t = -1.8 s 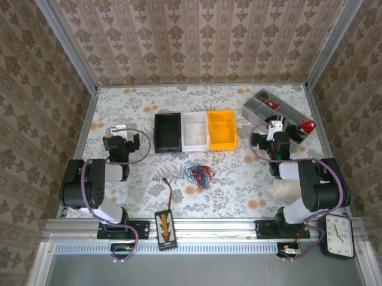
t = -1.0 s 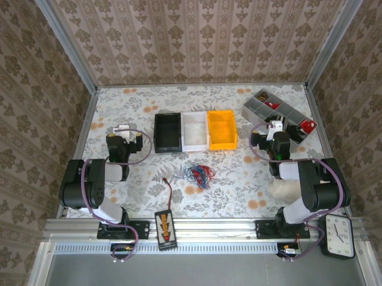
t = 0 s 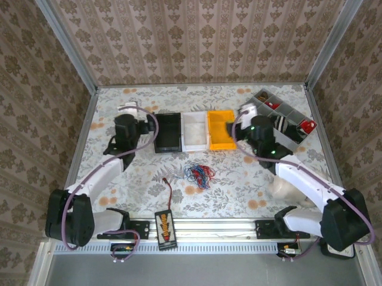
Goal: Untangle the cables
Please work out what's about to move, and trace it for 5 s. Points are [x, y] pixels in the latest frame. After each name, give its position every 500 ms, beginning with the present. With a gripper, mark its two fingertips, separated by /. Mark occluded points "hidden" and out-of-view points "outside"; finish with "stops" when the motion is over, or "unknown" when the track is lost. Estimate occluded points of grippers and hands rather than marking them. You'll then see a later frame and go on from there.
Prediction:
red cable: [204, 174] [204, 174] [204, 174] [205, 175] [204, 172] [205, 171] [204, 170] [204, 169] [203, 167] [203, 166] [208, 163]
red cable: [202, 175] [202, 175] [203, 175] [203, 174] [202, 171] [203, 169] [202, 168] [202, 167] [201, 165] [200, 164] [201, 161]
red cable: [203, 173] [203, 173] [203, 173] [203, 172] [202, 170] [202, 168] [202, 166] [201, 165] [200, 164] [199, 162] [201, 161]
red cable: [200, 173] [200, 173] [201, 173] [201, 173] [200, 170] [201, 168] [200, 166] [200, 165] [199, 164] stops
blue cable: [195, 176] [195, 176] [196, 175] [197, 175] [196, 172] [197, 170] [196, 169] stops
black cable: [199, 175] [199, 175] [200, 176] [201, 176] [201, 173] [202, 173] [202, 171] [201, 170] [201, 169] stops
robot's left gripper: [126, 115]/[148, 113] [165, 139]/[185, 144] [185, 162]/[197, 173] [195, 166]/[198, 169] [195, 164]/[195, 164] [195, 162]/[195, 162] [192, 160]/[192, 160] stops
robot's right gripper: [230, 121]/[243, 117] [206, 177]/[214, 169] [210, 172]/[218, 168] [211, 175]/[219, 171] [212, 173]/[220, 169] [213, 171]/[221, 167] [210, 170]/[217, 167] [207, 180]/[213, 177] [205, 173]/[212, 170] [206, 166]/[209, 165] [222, 156]/[222, 156]

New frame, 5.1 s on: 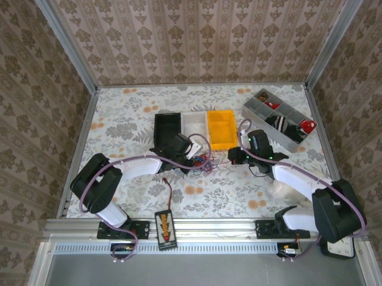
red cable: [209, 162] [225, 160] [238, 159] [246, 159] [235, 159] [231, 160] [231, 160] [235, 160] [244, 158] [250, 158] [236, 149]
red cable: [202, 161] [202, 159] [200, 160] [201, 160] [207, 161] [209, 161] [209, 161] [210, 164] [199, 162] [190, 160] [193, 161]
red cable: [201, 160] [201, 159] [199, 159] [200, 159] [206, 159] [208, 159] [208, 159] [209, 162] [198, 161] [188, 159] [192, 160]
red cable: [200, 161] [200, 160] [198, 160] [199, 160] [205, 160] [207, 160] [207, 160] [208, 163] [196, 162] [187, 161] [190, 161]
blue cable: [197, 166] [198, 165] [195, 164] [192, 163] [193, 165] [192, 167] [191, 167] [190, 168] [180, 170] [176, 169] [176, 170]
black cable: [204, 167] [206, 167] [204, 169] [204, 169] [209, 170] [211, 170] [211, 170] [211, 171] [201, 170] [195, 166] [198, 165]
robot's left gripper: [192, 161]/[192, 161] [189, 162]/[189, 162] [180, 161]/[180, 161] [172, 161]/[172, 162] [186, 162]/[186, 162] [185, 156]/[194, 163] [211, 155]/[217, 164] [214, 164]/[214, 164] [189, 165]/[189, 165] [176, 161]/[176, 161] [187, 167]/[187, 167]
robot's right gripper: [228, 153]/[228, 153] [262, 148]/[262, 148] [295, 154]/[295, 154] [306, 150]/[306, 150] [277, 145]/[277, 145] [267, 156]/[267, 156] [265, 152]/[265, 152] [270, 150]/[270, 151] [301, 147]/[301, 147] [313, 150]/[313, 150] [279, 135]/[279, 135]

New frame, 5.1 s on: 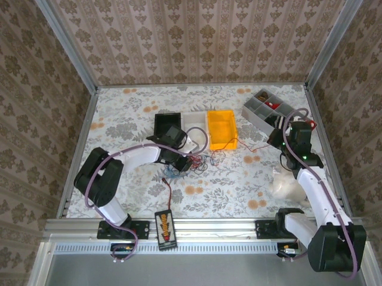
red cable: [233, 147] [231, 132] [242, 117] [254, 109] [255, 101] [248, 102] [229, 114] [222, 118] [218, 122] [220, 130] [220, 130]
robot's left gripper: [189, 166]/[189, 166] [191, 168]/[191, 168] [190, 168]/[190, 168] [189, 168]/[189, 168] [189, 168]/[190, 168] [193, 150]/[200, 155] [180, 134]/[190, 137] [166, 134]/[178, 134] stops
robot's right gripper: [274, 133]/[274, 133] [269, 95]/[269, 95] [285, 72]/[285, 72] [322, 74]/[322, 74] [321, 73]/[321, 73] [271, 77]/[271, 77] [244, 93]/[244, 93] [240, 103]/[240, 103] [224, 115]/[225, 115] [219, 127]/[219, 127] [215, 126]/[222, 126]

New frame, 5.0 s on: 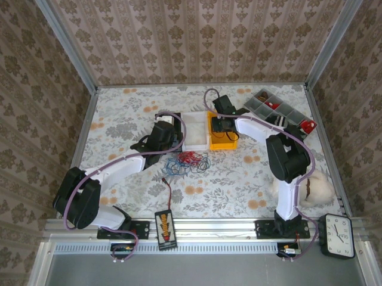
red cable: [190, 159] [190, 159] [190, 159] [192, 160] [199, 165] [202, 168] [203, 169] [203, 169] [203, 168] [204, 165] [213, 157]
red cable: [189, 157] [189, 157] [189, 157] [191, 158] [198, 162] [200, 165] [201, 165] [201, 165] [201, 165] [202, 163] [206, 159]
red cable: [187, 158] [187, 158] [187, 158] [189, 159] [196, 163] [199, 165] [199, 166] [199, 166] [199, 166] [200, 165] [204, 160]
blue cable: [178, 167] [178, 167] [178, 167] [179, 168] [186, 172] [189, 174] [190, 175] [190, 174] [189, 174] [189, 173] [191, 171]
black cable: [200, 163] [200, 163] [200, 163] [201, 166] [207, 175] [209, 178] [209, 178] [209, 178] [209, 179] [207, 178] [213, 170]
robot's left gripper: [167, 135]/[178, 135] [168, 136]/[179, 136] [168, 141]/[179, 142] [166, 151]/[177, 153] [170, 157]/[180, 161] [180, 158]/[189, 162] [180, 157]/[189, 162] [181, 158]/[190, 162] [182, 156]/[191, 161] [187, 159]/[195, 164] [194, 162]/[194, 163]
robot's right gripper: [215, 126]/[222, 126] [217, 115]/[228, 115] [198, 149]/[207, 146] [190, 162]/[196, 158] [204, 178]/[211, 173] [203, 165]/[208, 162] [201, 170]/[206, 167] [202, 170]/[204, 169] [201, 172]/[205, 170] [203, 169]/[203, 169] [220, 152]/[220, 152]

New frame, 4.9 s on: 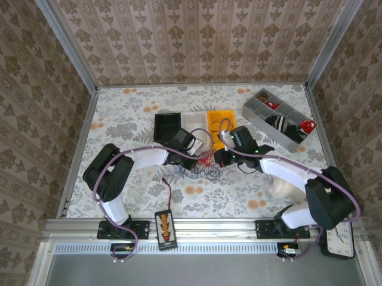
red cable: [209, 159] [227, 147] [245, 145] [244, 145] [244, 144] [245, 141] [258, 135] [258, 130] [226, 126] [220, 131] [221, 131]
blue cable: [191, 172] [191, 168] [186, 167] [186, 167] [188, 165] [188, 164] [189, 167] stops
black cable: [210, 172] [223, 162] [217, 167] [221, 169] stops
robot's left gripper: [194, 162]/[194, 162] [194, 162]/[194, 162] [184, 161]/[184, 161] [193, 153]/[201, 158] [219, 142]/[225, 151] [224, 146]/[224, 146] [197, 152]/[197, 152] [187, 160]/[188, 160] [192, 157]/[192, 157] [193, 156]/[193, 157] [198, 156]/[198, 156]
robot's right gripper: [214, 157]/[214, 157] [249, 142]/[249, 142] [268, 145]/[268, 145] [260, 145]/[260, 145] [257, 142]/[257, 142] [258, 140]/[258, 140] [279, 139]/[279, 140] [275, 134]/[275, 134] [239, 125]/[239, 125] [228, 122]/[236, 122] [211, 143]/[218, 142]

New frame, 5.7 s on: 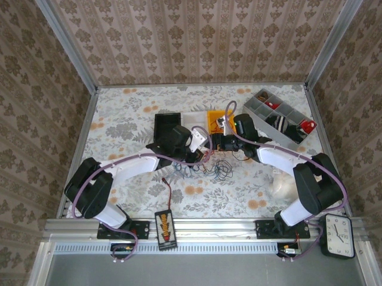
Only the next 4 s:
red cable: [208, 155] [208, 153] [213, 139] [227, 121] [241, 112] [242, 109] [227, 117] [223, 122] [222, 127]
robot's left gripper: [202, 154]/[202, 154] [202, 154]/[203, 154] [197, 151]/[204, 157] [201, 157]/[206, 161] [202, 162]/[202, 162] [200, 158]/[202, 160] [197, 146]/[201, 149] stops
robot's right gripper: [202, 143]/[207, 143] [200, 144]/[202, 144] [214, 133]/[214, 133] [224, 120]/[224, 120] [244, 101]/[244, 101] [239, 99]/[239, 99] [225, 105]/[225, 105] [218, 117]/[223, 117] [220, 125]/[227, 125]

